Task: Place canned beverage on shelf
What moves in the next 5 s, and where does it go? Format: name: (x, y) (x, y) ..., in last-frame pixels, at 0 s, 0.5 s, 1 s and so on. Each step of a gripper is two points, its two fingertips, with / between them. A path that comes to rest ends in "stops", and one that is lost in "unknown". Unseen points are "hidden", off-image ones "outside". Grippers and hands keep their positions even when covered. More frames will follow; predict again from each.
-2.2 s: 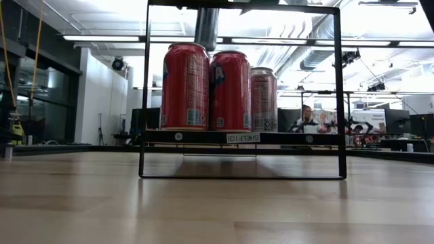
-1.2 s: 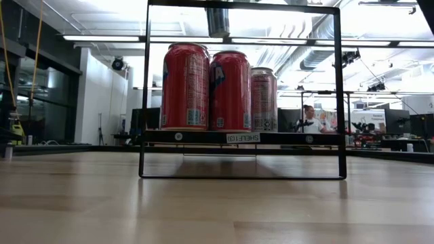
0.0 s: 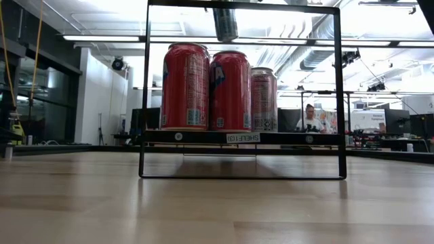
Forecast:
slim silver-blue can: (224, 16) (220, 13) (177, 25) (125, 41) (126, 73) (126, 106) (127, 125) stops
robot's left gripper: outside outside (194, 1)/outside (135, 25)/(140, 15) (137, 79)/(142, 76) (134, 91)/(139, 89) (137, 89)/(141, 87) (139, 44)/(143, 36) (133, 79)/(128, 69) (139, 93)/(123, 88) (140, 104)/(119, 103)
robot's right gripper: outside/(217, 2) outside outside outside outside outside outside outside outside stops

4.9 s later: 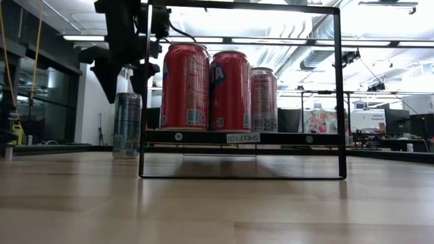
robot's left gripper: (141, 102)/(120, 101) (139, 108)/(122, 108) (126, 109)/(124, 107) (121, 107)/(125, 105) (134, 96)/(135, 90) (130, 93)/(123, 89) (132, 102)/(124, 101) (129, 102)/(123, 102) (141, 53)/(139, 49) (170, 48)/(169, 45) (185, 58)/(184, 56)

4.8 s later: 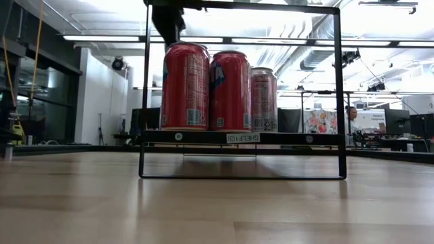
robot's left gripper: (178, 54)/(176, 52) (187, 67)/(185, 65) (190, 70)/(187, 67) (195, 38)/(193, 33) outside outside outside (130, 2)/(130, 2) (112, 22)/(112, 22) (114, 33)/(114, 33) (114, 34)/(114, 33)
robot's right gripper: outside outside outside outside outside outside outside outside outside outside (338, 29)/(338, 29)

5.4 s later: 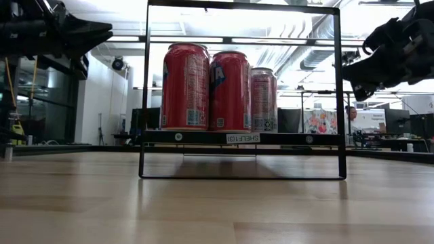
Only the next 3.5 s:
robot's left gripper: (114, 34)/(114, 33) (113, 54)/(113, 54) (109, 52)/(108, 52) stops
robot's right gripper: (338, 73)/(338, 73) (355, 31)/(355, 31) (368, 31)/(368, 31) (368, 32)/(368, 32) (368, 32)/(368, 32) (368, 37)/(368, 37) (368, 42)/(368, 42) (368, 42)/(368, 42)

